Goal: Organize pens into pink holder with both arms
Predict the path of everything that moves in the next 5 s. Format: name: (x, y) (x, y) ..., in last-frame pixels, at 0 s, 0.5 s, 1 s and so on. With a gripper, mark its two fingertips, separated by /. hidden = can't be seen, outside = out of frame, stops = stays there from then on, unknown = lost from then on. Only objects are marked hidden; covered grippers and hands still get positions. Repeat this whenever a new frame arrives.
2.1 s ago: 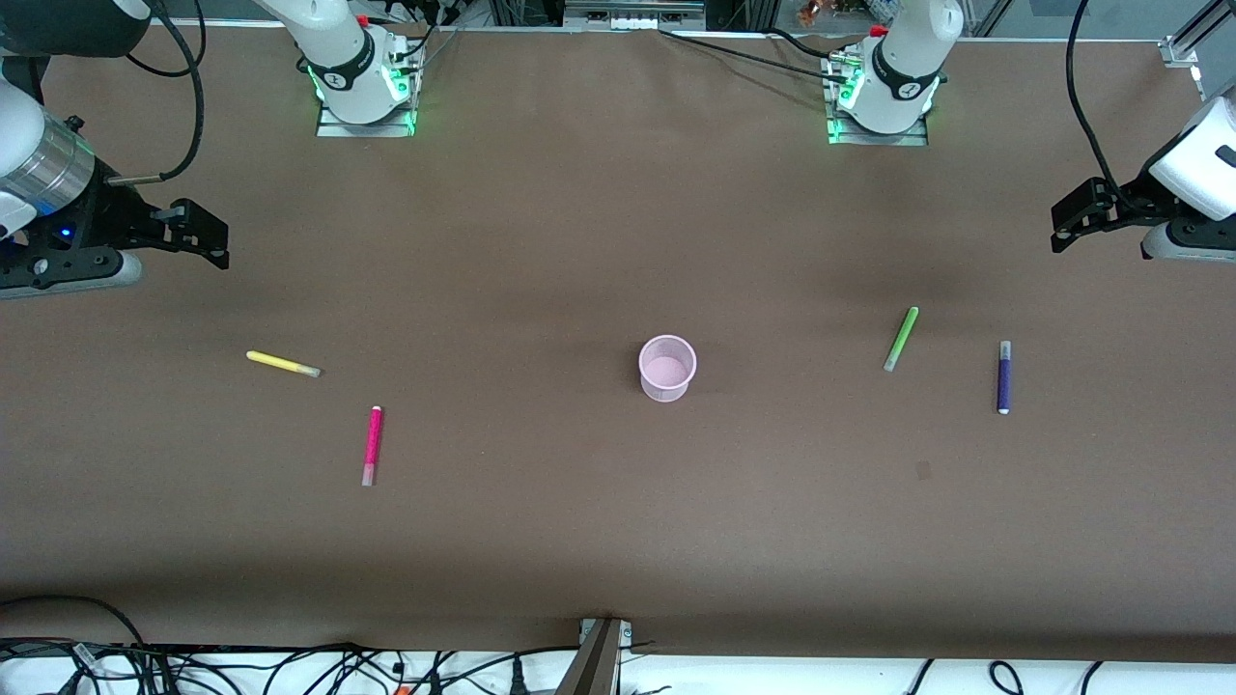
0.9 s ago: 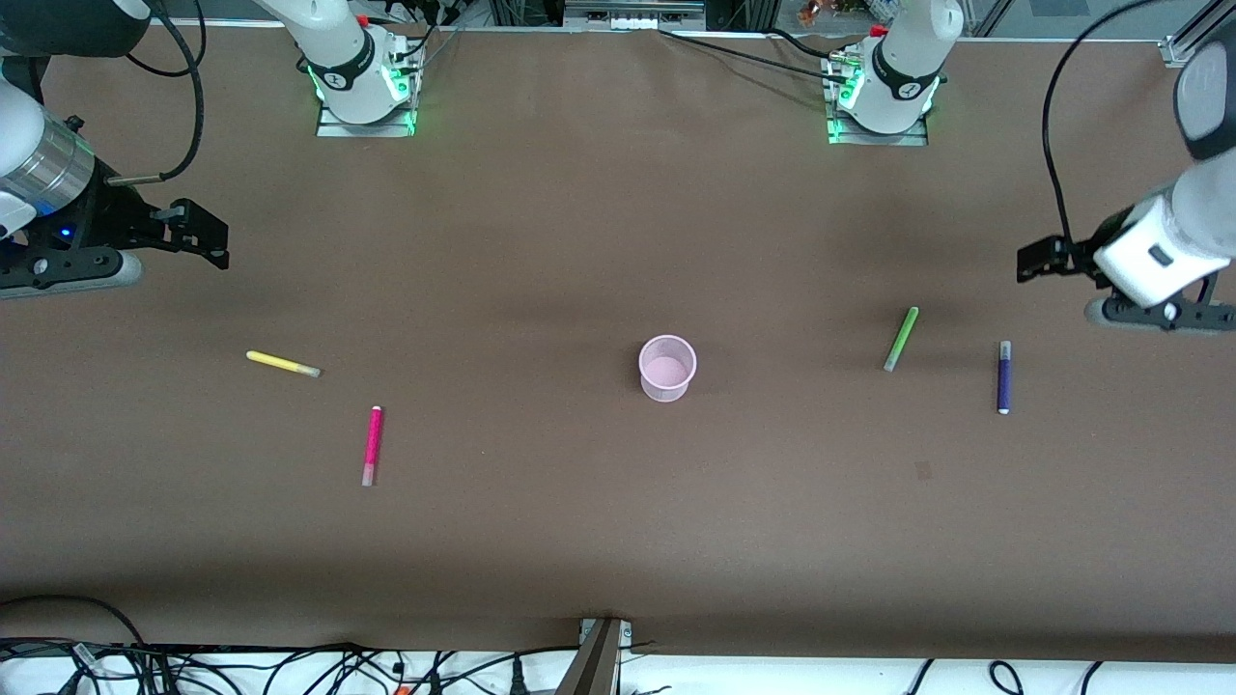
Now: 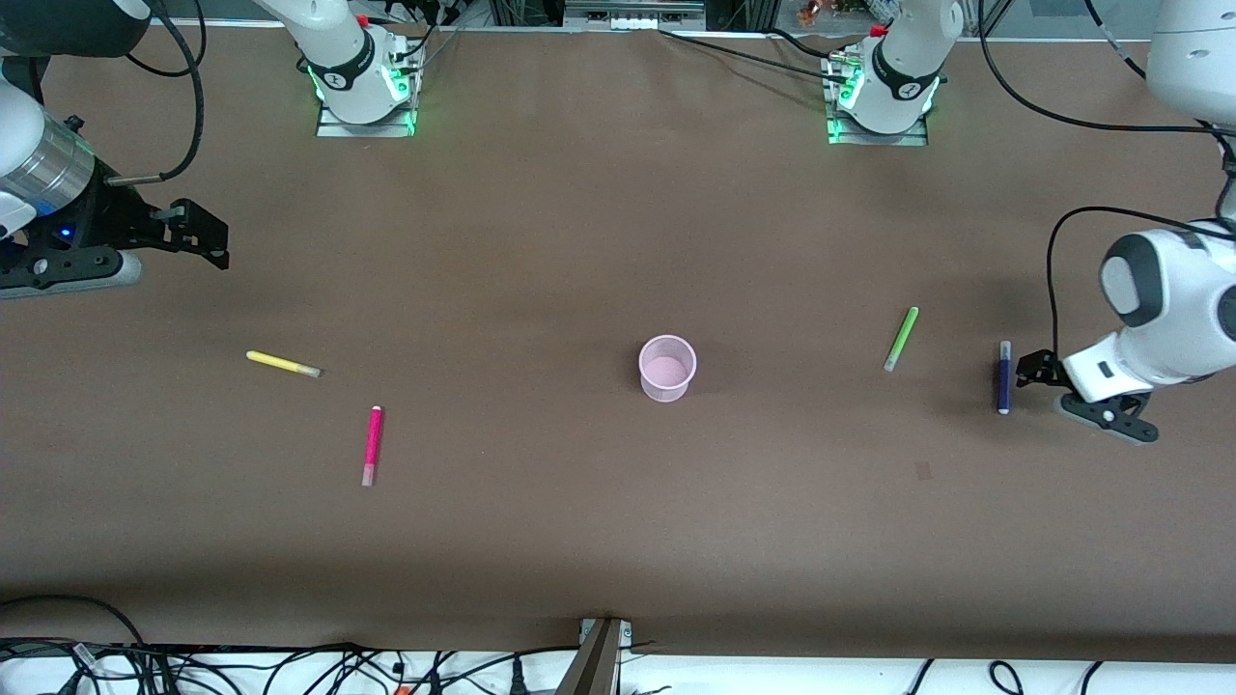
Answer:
purple pen: (1004, 376) hidden (1004, 376) (1004, 376) (1013, 374) (1018, 369) (936, 357) (773, 349) (695, 363) (657, 375) (661, 374)
robot's left gripper: (1022, 382)/(1076, 404) (996, 381)/(1046, 408) (984, 384)/(1023, 400) (986, 395)/(1001, 400) (989, 392)/(999, 396) (1011, 395)/(1022, 400) (913, 377)/(923, 384) (759, 349)/(766, 358) (626, 366)/(633, 376) (639, 375)/(646, 384) (638, 370)/(651, 387)
robot's right gripper: (141, 272)/(222, 263) (141, 272)/(222, 263) (141, 272)/(222, 263) (141, 272)/(221, 263) (141, 272)/(222, 263) (141, 272)/(222, 263) (141, 272)/(221, 264) (140, 272)/(221, 264) (140, 273)/(221, 265) (159, 302)/(236, 294) (191, 327)/(262, 319)

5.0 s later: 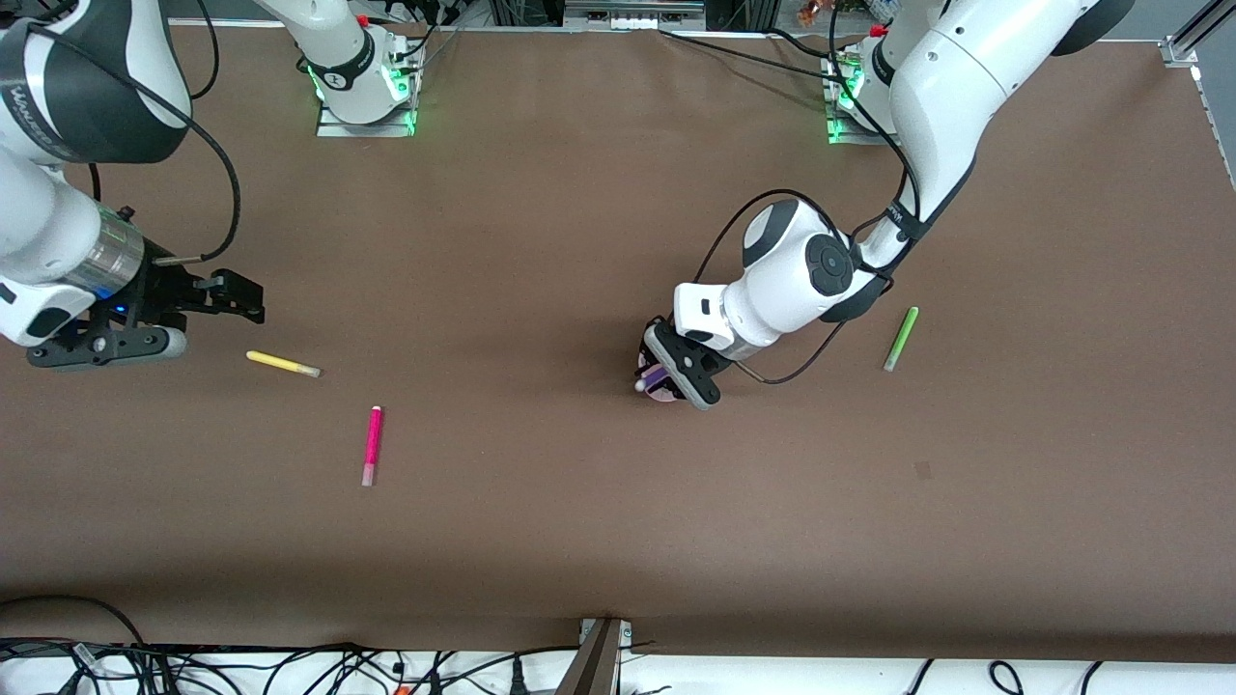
pink pen: (373, 444) (373, 444) (373, 444) (373, 444) (373, 444) (373, 444) (373, 444) (376, 442) (389, 433) (446, 406) (540, 374)
robot's left gripper: (639, 372)/(650, 386) (638, 355)/(672, 397) (728, 310)/(773, 351) (929, 307)/(994, 339) (1040, 307)/(1122, 330) (1087, 270)/(1171, 279) (1087, 255)/(1170, 259) (1068, 258)/(1152, 265) stops
robot's right gripper: (187, 325)/(259, 317) (242, 353)/(305, 344) (310, 390)/(365, 382) (345, 396)/(392, 392) (352, 402)/(391, 400) (358, 409)/(389, 407) (362, 411)/(380, 410) (367, 412)/(376, 412) (381, 397)/(390, 398) (445, 364)/(454, 367) (562, 329)/(569, 336)

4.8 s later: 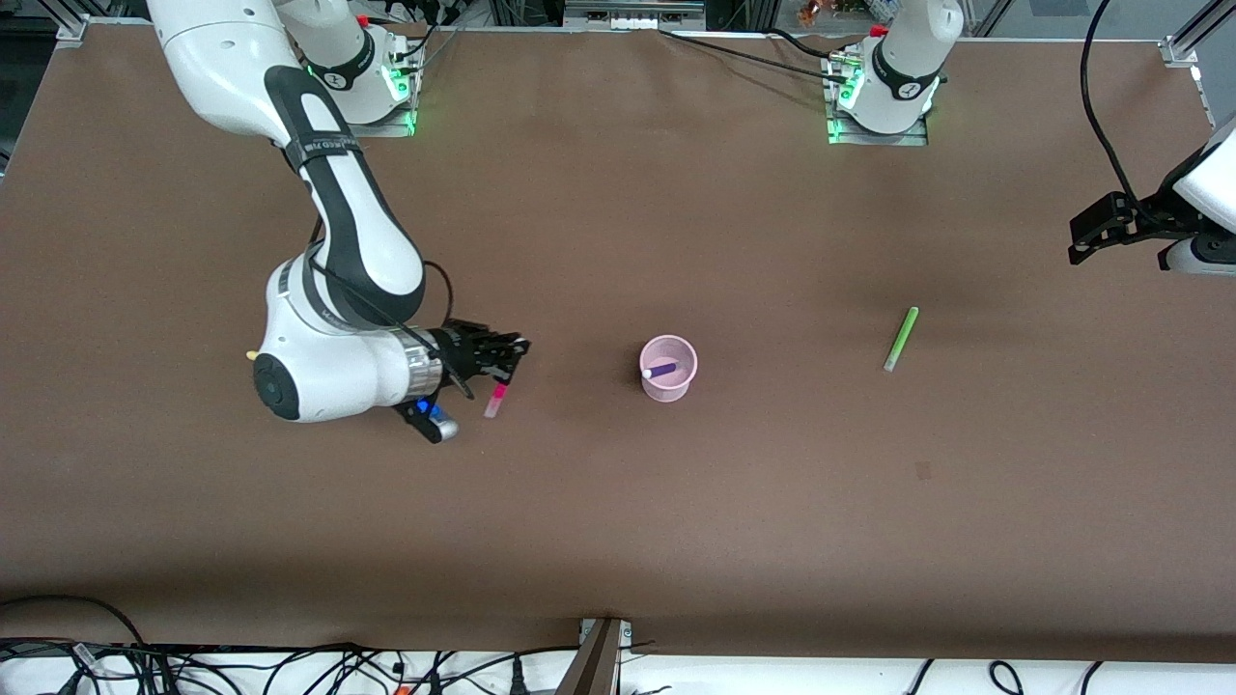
pink pen: (504, 382) (590, 365) (651, 358) (684, 355) (684, 359) stops
robot's right gripper: (519, 339)/(527, 345) (613, 333)/(618, 342) (703, 331)/(705, 342) (712, 336)/(713, 347) (717, 339)/(717, 350) (713, 342)/(713, 353) (715, 344)/(714, 354) (713, 346)/(713, 357) (713, 346)/(713, 356) (709, 347)/(710, 357) (703, 340)/(706, 369)

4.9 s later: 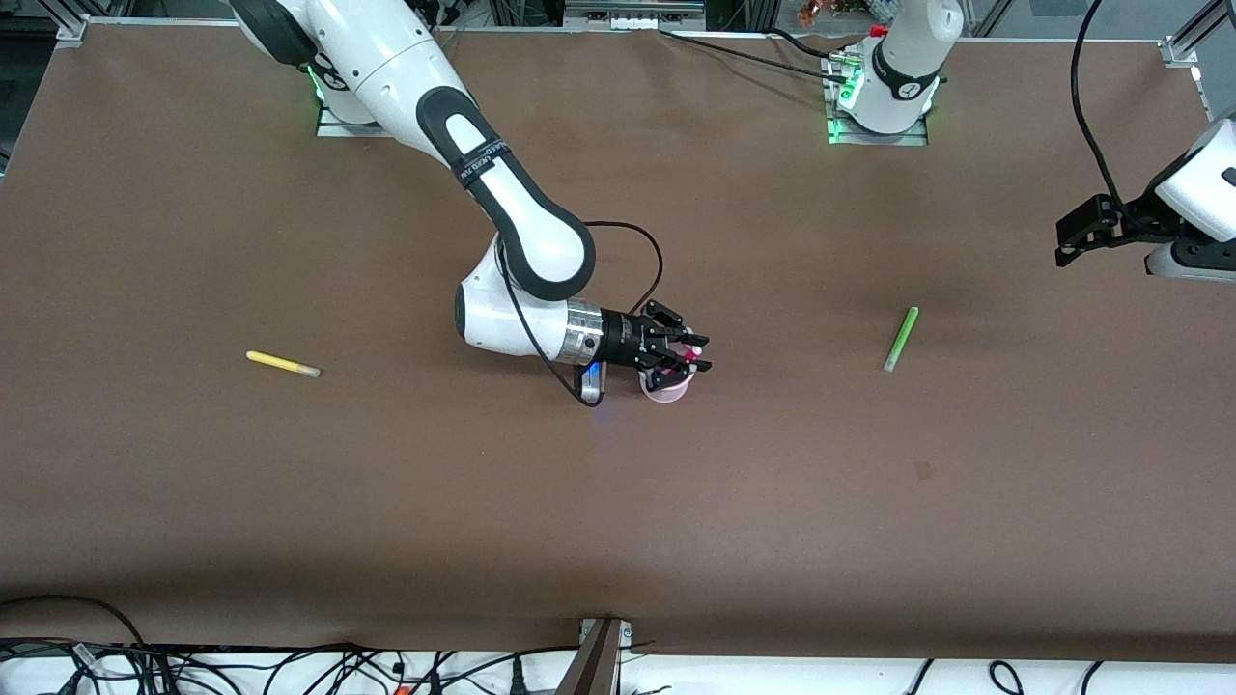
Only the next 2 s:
robot's right gripper: (705, 343)/(708, 365) (677, 340)/(686, 376) (609, 348)/(632, 394) (484, 343)/(526, 368) (276, 286)/(329, 287)

